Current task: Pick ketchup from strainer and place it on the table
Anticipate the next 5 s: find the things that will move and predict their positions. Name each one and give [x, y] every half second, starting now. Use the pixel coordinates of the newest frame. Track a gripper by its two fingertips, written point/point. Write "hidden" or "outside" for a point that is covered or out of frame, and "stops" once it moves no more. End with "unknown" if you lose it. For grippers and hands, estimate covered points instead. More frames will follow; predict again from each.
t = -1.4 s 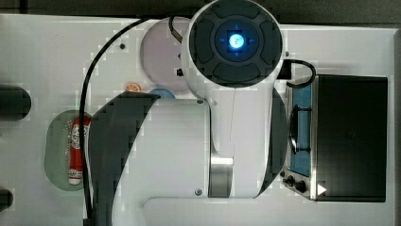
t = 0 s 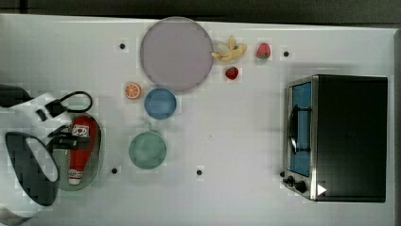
red ketchup bottle: [81, 147] [81, 147] [81, 147] [81, 147] [78, 145] [81, 147] [91, 120] hidden hidden hidden [205, 124]
gripper: [81, 142]/[44, 136] [69, 139]/[34, 138] [86, 151]/[56, 150] [91, 152]/[64, 150] [89, 145]/[70, 144] [89, 149]/[69, 147] [84, 132]/[60, 126] [154, 98]/[131, 88] [230, 122]/[214, 109] [228, 131]/[213, 120] [221, 136]/[199, 122]

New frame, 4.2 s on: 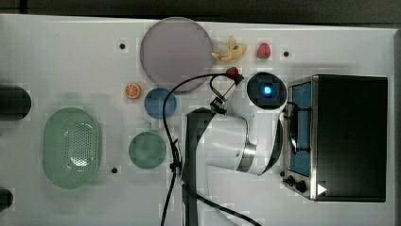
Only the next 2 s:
gripper: [236, 130]/[220, 117] [225, 132]/[207, 120] [220, 137]/[198, 124] [230, 120]/[203, 101] [243, 112]/[209, 78]

